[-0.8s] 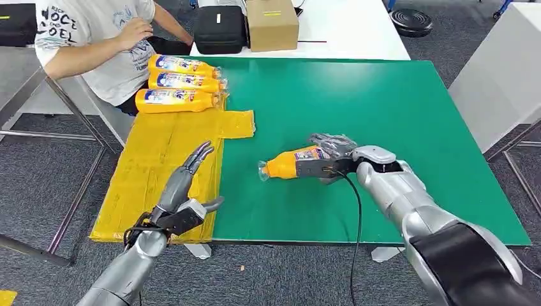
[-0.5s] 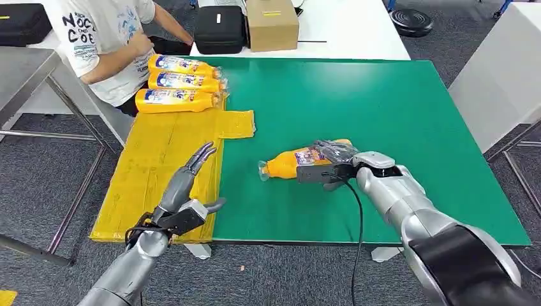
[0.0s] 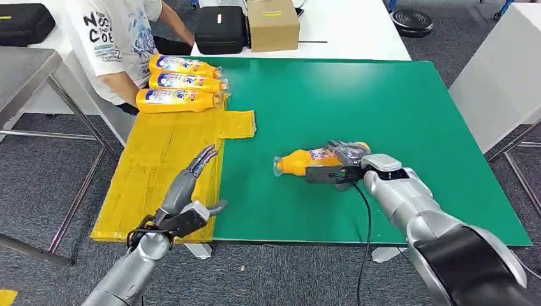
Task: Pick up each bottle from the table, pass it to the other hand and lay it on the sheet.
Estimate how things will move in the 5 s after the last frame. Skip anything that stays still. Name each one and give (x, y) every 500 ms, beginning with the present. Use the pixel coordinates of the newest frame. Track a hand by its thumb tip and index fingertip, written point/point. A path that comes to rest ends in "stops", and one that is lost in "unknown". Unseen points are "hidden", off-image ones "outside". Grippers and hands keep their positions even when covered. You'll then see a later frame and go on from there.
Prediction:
orange bottle with clear cap: (325, 159) (329, 163) (333, 168) (335, 173) (337, 173) (337, 172) (328, 169) (312, 164) (296, 159) (268, 164) (236, 172)
left robot hand: (227, 202)/(217, 150) (228, 202)/(220, 150) (229, 201)/(222, 149) (230, 202)/(222, 150) (230, 202)/(222, 150) (231, 202)/(223, 150) (226, 199)/(215, 151) (218, 194)/(202, 153) (209, 189)/(189, 156) (219, 190)/(200, 154) (234, 192)/(216, 152)
right robot hand: (336, 187)/(325, 145) (339, 184)/(331, 143) (342, 183)/(336, 142) (347, 192)/(340, 152) (350, 192)/(343, 157) (350, 190)/(345, 158) (338, 189)/(337, 156) (321, 186)/(325, 152) (303, 184)/(313, 149) (271, 193)/(285, 156) (237, 205)/(253, 167)

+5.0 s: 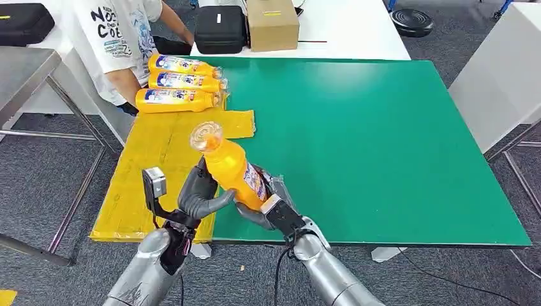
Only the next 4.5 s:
orange bottle with clear cap: (236, 172) (233, 175) (231, 178) (230, 179) (229, 178) (228, 176) (227, 174) (183, 152) (164, 154) (166, 165)
left robot hand: (234, 192)/(216, 152) (232, 197)/(225, 145) (233, 201)/(233, 142) (235, 197)/(234, 146) (237, 192)/(233, 147) (236, 188)/(232, 143) (236, 183)/(230, 140) (191, 166)/(195, 123) (174, 170)/(193, 136) (179, 179)/(201, 156)
right robot hand: (237, 205)/(253, 167) (236, 208)/(250, 168) (235, 210)/(248, 170) (233, 212)/(247, 172) (233, 214)/(247, 172) (233, 216)/(246, 169) (233, 217)/(246, 167) (262, 209)/(257, 161) (285, 209)/(277, 157) (276, 216)/(288, 158)

